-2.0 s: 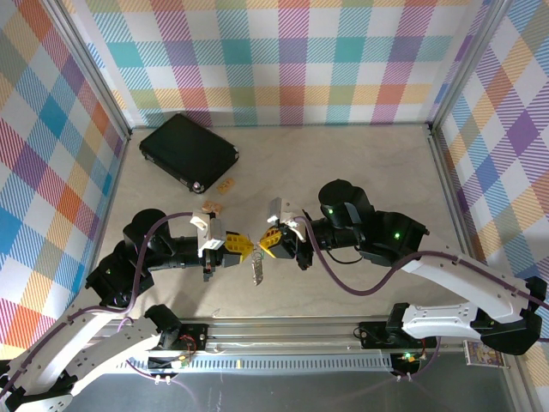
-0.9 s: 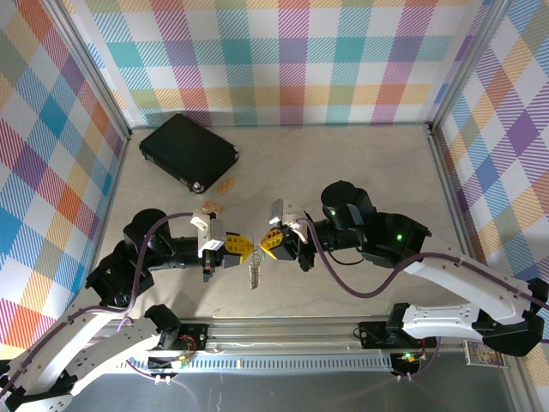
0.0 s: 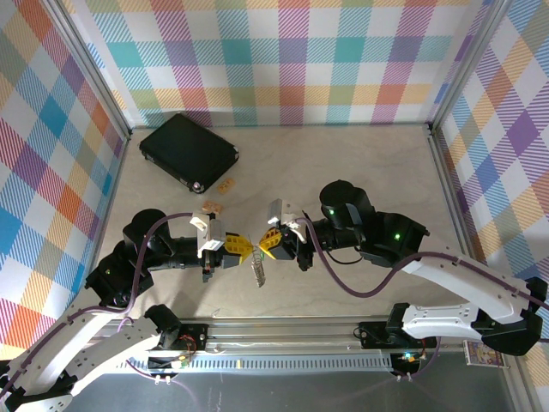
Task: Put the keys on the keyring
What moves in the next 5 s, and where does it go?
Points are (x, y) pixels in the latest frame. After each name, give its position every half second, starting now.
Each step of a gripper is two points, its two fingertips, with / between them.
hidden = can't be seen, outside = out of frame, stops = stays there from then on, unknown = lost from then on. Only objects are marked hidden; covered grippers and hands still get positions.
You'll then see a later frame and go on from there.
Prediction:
robot's left gripper: (253, 247)/(253, 247) (253, 247)/(253, 248) (255, 251)/(255, 251) (256, 252)/(256, 253) (256, 251)/(256, 252) (256, 246)/(256, 246) (255, 237)/(255, 238) stops
robot's right gripper: (260, 247)/(261, 246) (258, 250)/(258, 249) (259, 253)/(259, 253) (260, 256)/(260, 255) (261, 255)/(261, 255) (262, 253)/(262, 251) (268, 257)/(270, 246) (273, 240)/(275, 231) (263, 242)/(264, 234) (262, 240)/(263, 234) (262, 238)/(262, 238)

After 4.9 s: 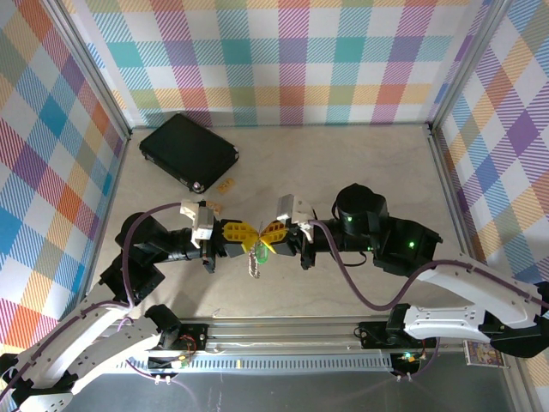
metal keyring holder with rings: (256, 251) (254, 253) (255, 253) (257, 253) (257, 251) (258, 251) (256, 251) (260, 250) (263, 249) (266, 248) (267, 245)
key with green tag: (261, 250) (260, 250) (261, 249) (262, 248) (262, 248) (264, 248) (266, 251) (268, 250) (271, 250) stops
robot's right gripper: (262, 238)/(262, 237) (260, 240)/(260, 239) (262, 243)/(262, 243) (264, 241)/(265, 235) (263, 243)/(265, 233) (262, 239)/(263, 232) (260, 237)/(260, 236) (264, 238)/(264, 237) (268, 243)/(268, 242) (272, 243)/(273, 236) (274, 243)/(276, 227)

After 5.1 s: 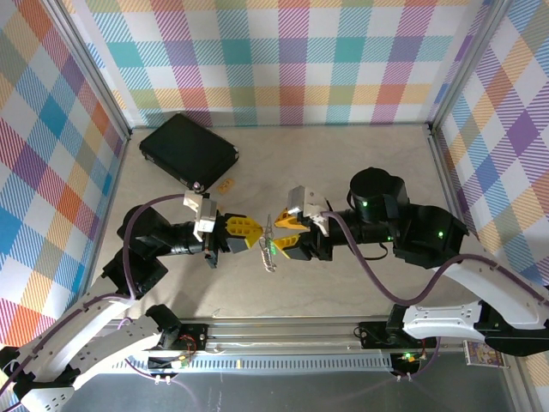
robot's right gripper: (274, 243)/(275, 226) (268, 238)/(269, 224) (267, 231)/(267, 230) (267, 234)/(267, 233) (269, 239)/(269, 238) (268, 237)/(268, 231) (268, 231)/(268, 230) (265, 232)/(265, 232) (265, 235)/(265, 233) (266, 230)/(268, 222) (266, 229)/(267, 222)

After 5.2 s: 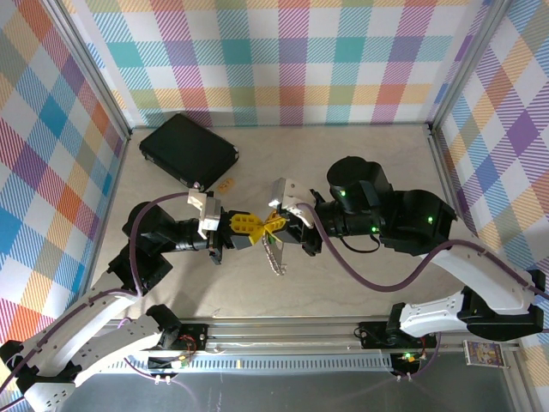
metal keyring holder with rings: (273, 249) (265, 245) (265, 247) stops
robot's left gripper: (265, 227)/(265, 227) (263, 227)/(263, 230) (260, 235)/(260, 235) (260, 232)/(260, 232) (259, 231)/(259, 232) (260, 232)/(260, 232) (263, 229)/(263, 236) (264, 234)/(264, 234) (267, 228)/(267, 229) (270, 231)/(270, 231) (261, 237)/(262, 239)
robot's right gripper: (266, 227)/(267, 225) (265, 230)/(265, 229) (264, 236)/(264, 235) (270, 239)/(270, 232) (267, 243)/(269, 226) (265, 236)/(265, 234) (267, 236)/(267, 235) (268, 238)/(269, 237) (270, 236)/(271, 231) (273, 235)/(274, 234) (265, 242)/(265, 241)

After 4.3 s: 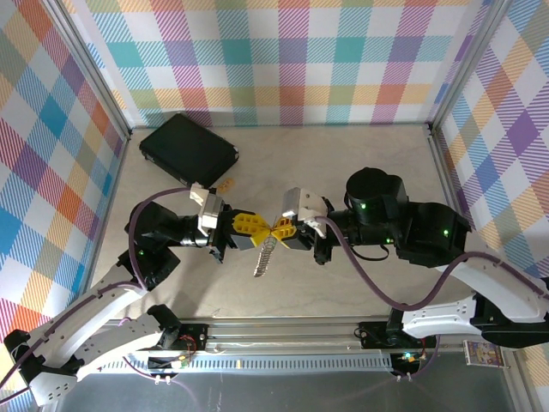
robot's left gripper: (269, 228)/(269, 228) (264, 228)/(264, 234) (260, 239)/(260, 239) (263, 231)/(263, 231) (268, 229)/(268, 229) (267, 229)/(267, 230) (266, 235)/(266, 236) (269, 231)/(269, 231) (266, 223)/(267, 231) (264, 232)/(264, 232) (264, 228)/(264, 228)
robot's right gripper: (273, 233)/(273, 232) (267, 236)/(267, 235) (265, 242)/(265, 241) (267, 238)/(268, 232) (269, 233)/(269, 229) (269, 232)/(270, 231) (270, 237)/(270, 236) (271, 234)/(271, 230) (273, 233)/(273, 232) (270, 235)/(270, 234) (273, 237)/(275, 225)

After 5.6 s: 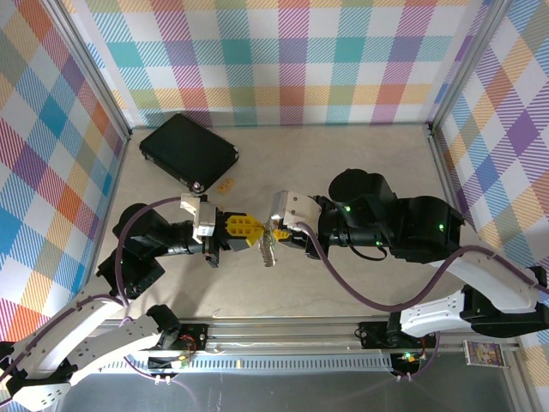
metal keyring holder with rings: (268, 242) (261, 249) (261, 244) (260, 239) (257, 233) (253, 229) (265, 244) (276, 253) stops
key with green tag: (270, 240) (267, 242) (265, 241) (264, 240) (265, 237) (266, 232) (271, 227) (275, 224) (276, 224) (276, 225) (270, 223)
robot's left gripper: (263, 228)/(263, 228) (259, 229)/(259, 229) (257, 227)/(257, 227) (256, 228)/(256, 228) (256, 230)/(256, 230) (256, 230)/(256, 230) (260, 229)/(260, 229) (266, 227)/(266, 227) (270, 228)/(270, 229) (270, 233)/(270, 233) (266, 231)/(268, 242)
robot's right gripper: (274, 232)/(276, 224) (280, 245)/(282, 228) (270, 252)/(272, 233) (265, 250)/(266, 237) (261, 246)/(262, 236) (263, 236)/(264, 234) (273, 227)/(273, 226) (278, 224)/(278, 223) (279, 225)/(279, 224) (279, 223)/(280, 222) (277, 220)/(277, 219)

